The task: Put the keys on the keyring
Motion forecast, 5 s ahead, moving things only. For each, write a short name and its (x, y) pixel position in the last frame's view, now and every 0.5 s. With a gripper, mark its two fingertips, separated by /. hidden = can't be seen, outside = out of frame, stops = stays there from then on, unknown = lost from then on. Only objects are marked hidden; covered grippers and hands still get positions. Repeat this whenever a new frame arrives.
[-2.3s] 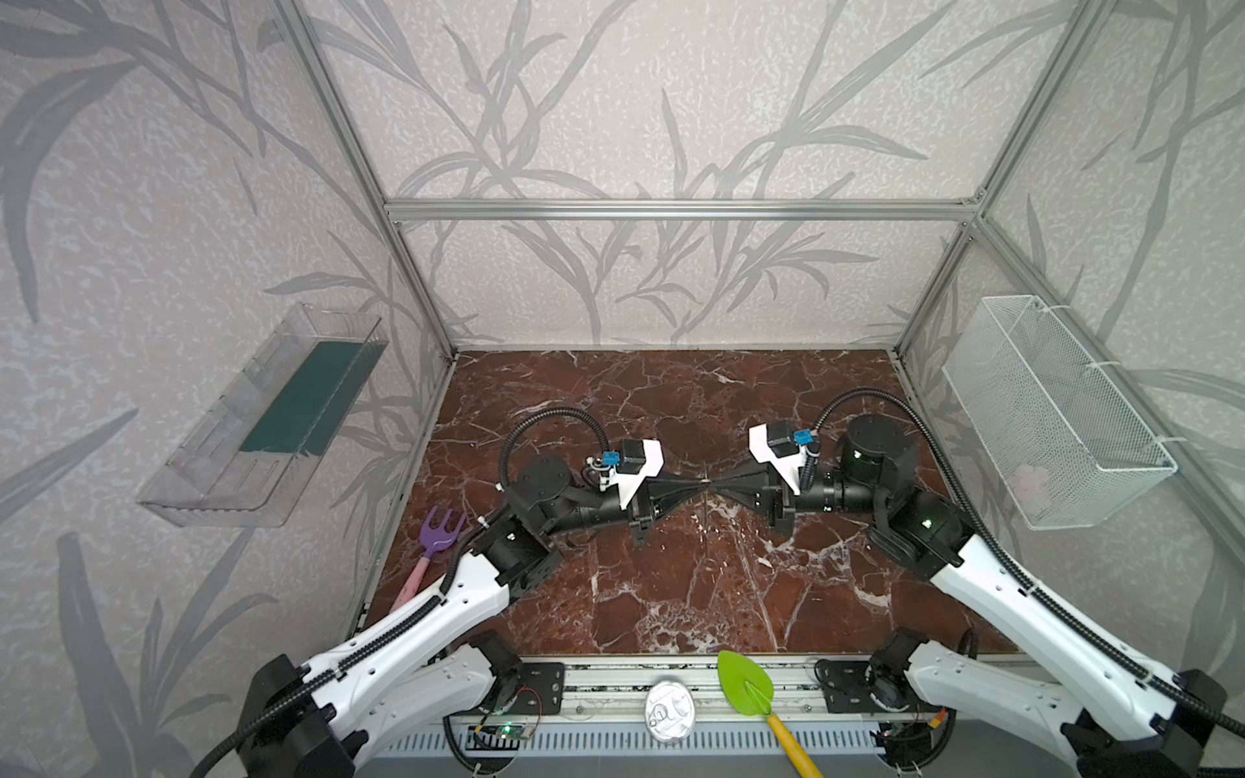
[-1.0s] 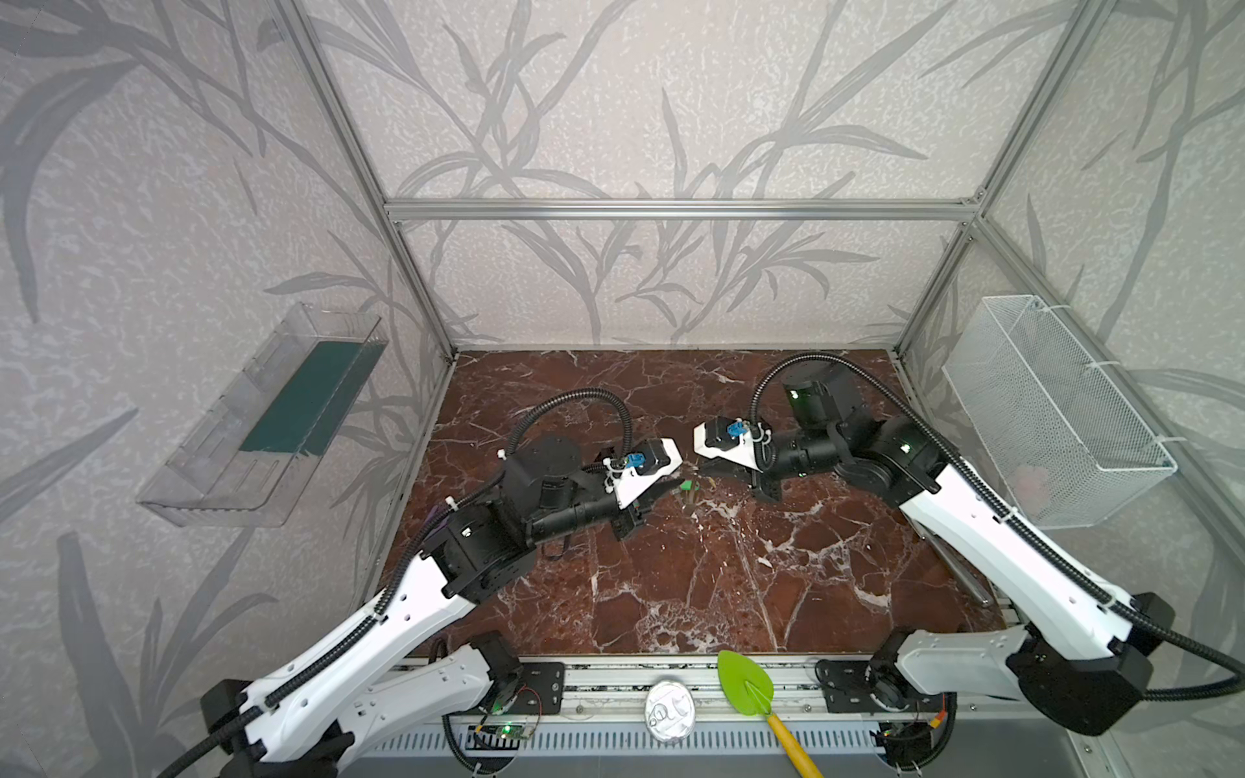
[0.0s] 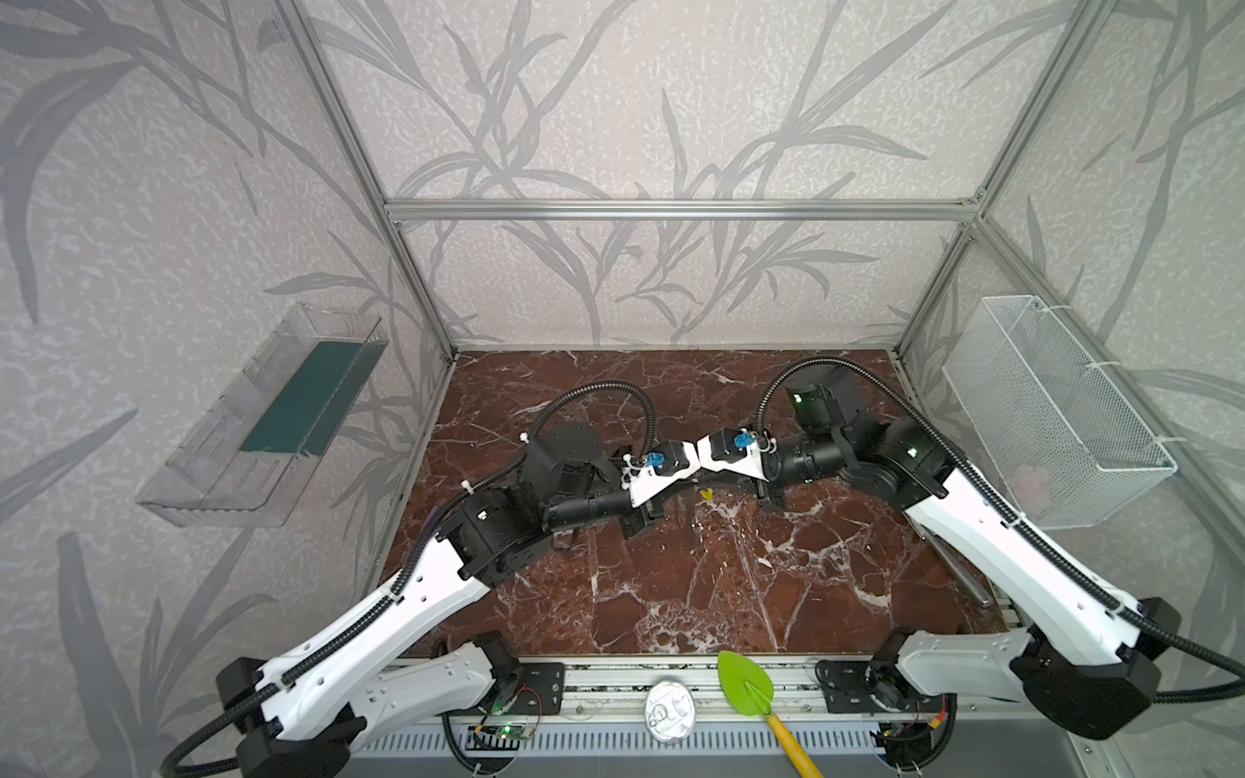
right gripper: (696, 473)/(696, 478) (704, 482)/(704, 489) (720, 496)/(720, 502) (706, 478)/(706, 484) (706, 478)/(706, 484) (709, 487)/(706, 497) (699, 494)/(694, 508) (701, 505)/(695, 522) (711, 497)/(706, 514) (712, 488)/(710, 500) (703, 487)/(703, 491)

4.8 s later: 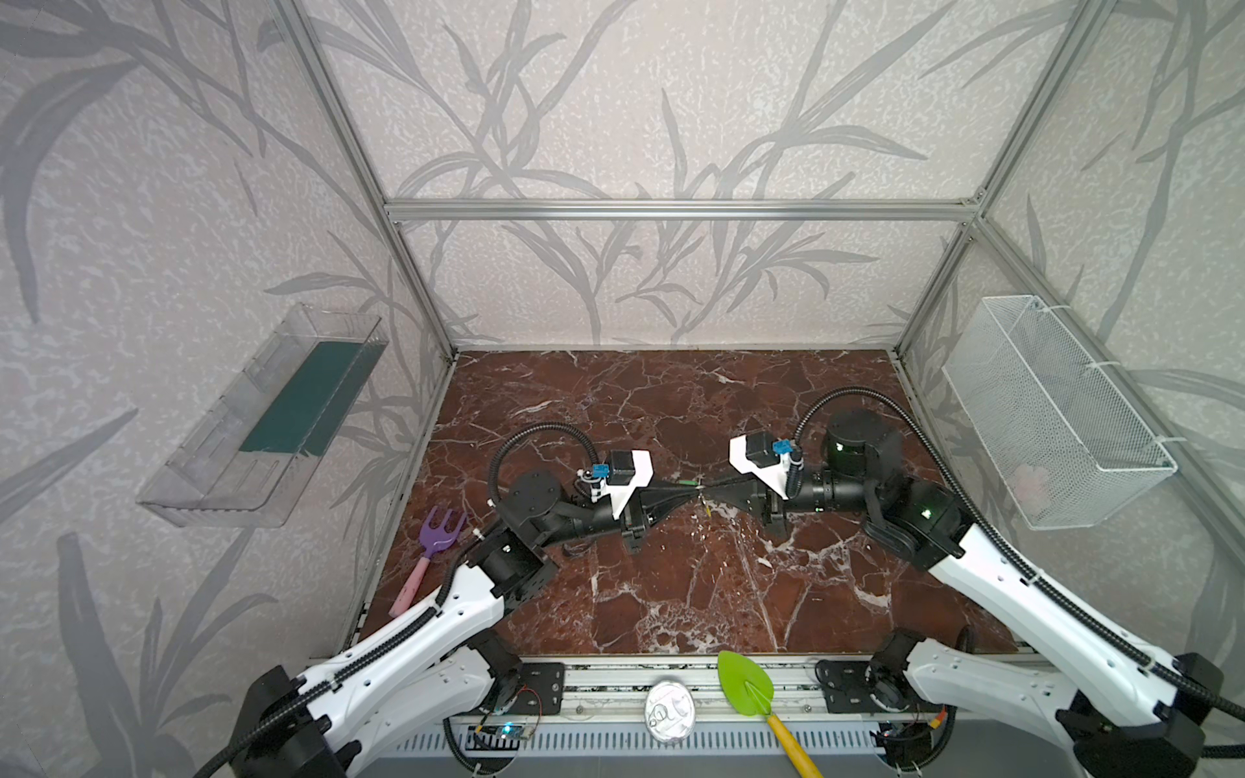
left gripper: (698, 486)/(698, 490) (693, 485)/(693, 489) (678, 475)/(680, 479) (682, 478)/(684, 482) (687, 481)/(689, 485) (690, 487)/(692, 491) (688, 484)/(689, 487) (685, 478)/(687, 482) (682, 471)/(684, 475) stops
right gripper: (704, 488)/(704, 492) (700, 484)/(700, 488) (692, 462)/(692, 468) (690, 468)/(690, 474) (688, 474)/(688, 480) (693, 485)/(693, 491) (709, 498)/(709, 503) (709, 503)/(706, 520) (709, 515)/(706, 537) (701, 519)/(698, 542) (689, 520)/(687, 542)

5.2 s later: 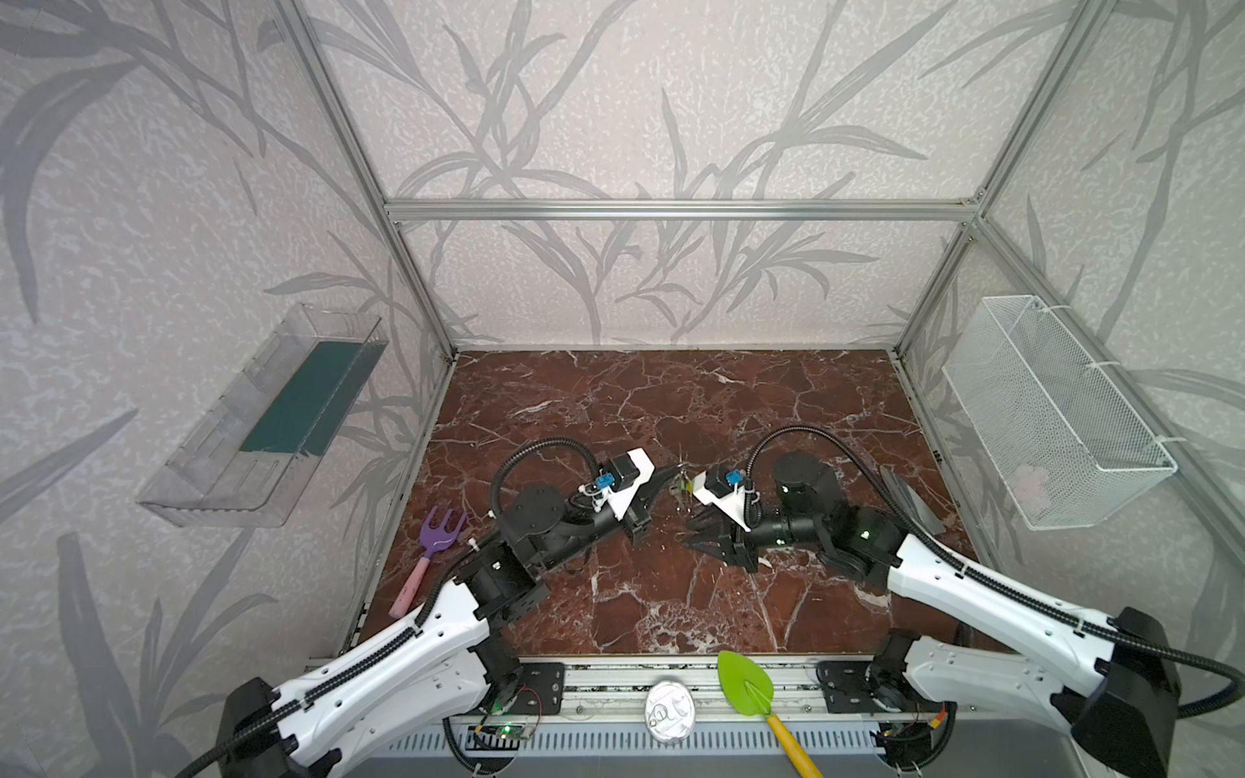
metal keyring plate with yellow tag: (681, 490) (680, 490) (679, 490) (677, 488) (674, 486) (675, 486) (679, 490) (674, 489) (659, 502) stops
left gripper: (677, 465)/(679, 469) (676, 464)/(678, 468) (675, 463)/(677, 467) (669, 461)/(671, 465) (661, 459)/(663, 463) (656, 459)/(658, 463) stops
right gripper: (687, 521)/(685, 543) (679, 530)/(678, 543) (673, 537)/(673, 543) (679, 529)/(679, 535) (690, 519)/(688, 524) (691, 510)/(691, 516) (692, 506)/(692, 512) (700, 492)/(700, 498) (704, 488)/(704, 494) (693, 515)/(690, 539) (683, 522)/(679, 543)

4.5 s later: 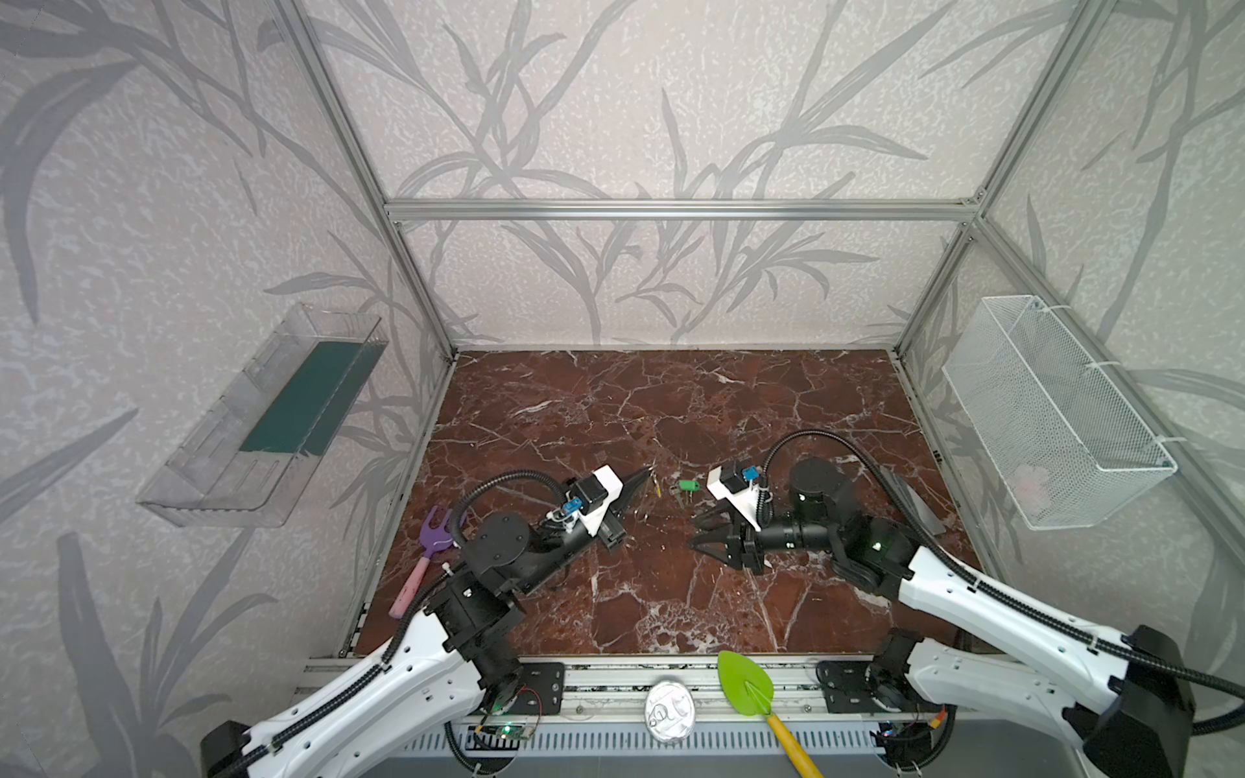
metal keyring plate with yellow tag: (654, 494) (655, 493) (657, 492) (657, 492) (657, 492) (657, 492) (656, 488) (659, 484) (659, 480) (670, 487) (702, 507)
left gripper: (650, 467)/(652, 471) (651, 465)/(652, 469) (651, 464)/(653, 467) (652, 463)/(654, 467) (652, 463)/(654, 467) (654, 463)/(656, 467) (641, 462)/(643, 466) (632, 462)/(634, 466) (620, 468)/(625, 473) (619, 476)/(626, 482) (641, 485)/(645, 491)
right gripper: (693, 517)/(689, 543) (682, 522)/(678, 543) (671, 527)/(668, 544) (669, 521)/(665, 543) (663, 529)/(661, 548) (656, 539)/(656, 545) (669, 519)/(669, 525) (684, 500)/(684, 506) (694, 485)/(694, 491) stops

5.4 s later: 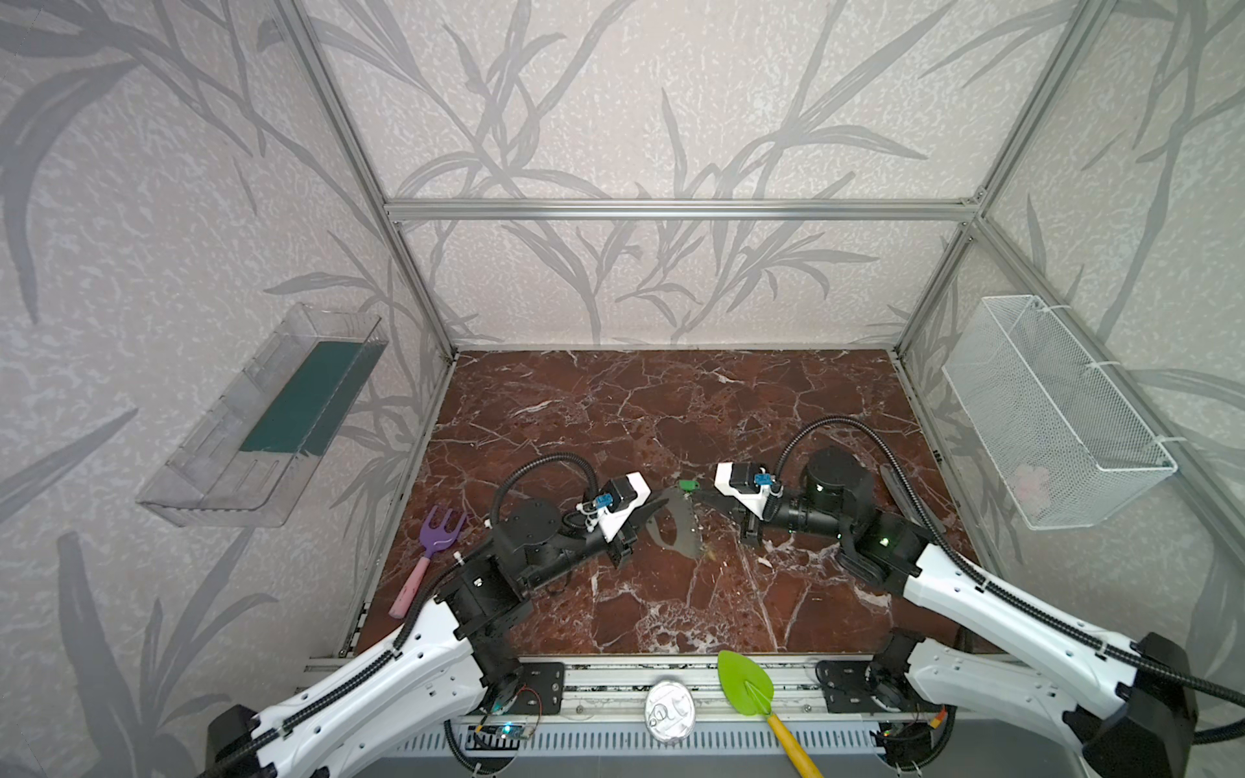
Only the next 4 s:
metal keyring plate with yellow tag: (675, 523) (666, 526) (672, 533) (684, 538) (674, 531) (661, 526) (648, 521) (637, 522) (619, 517)
left gripper: (663, 496)/(667, 502) (674, 495)/(678, 503) (684, 493)/(687, 501) (689, 492)/(691, 497) (683, 493)/(685, 498) (669, 497)/(672, 502) (656, 500)/(659, 506) (637, 499)/(641, 505) (619, 498)/(622, 504)

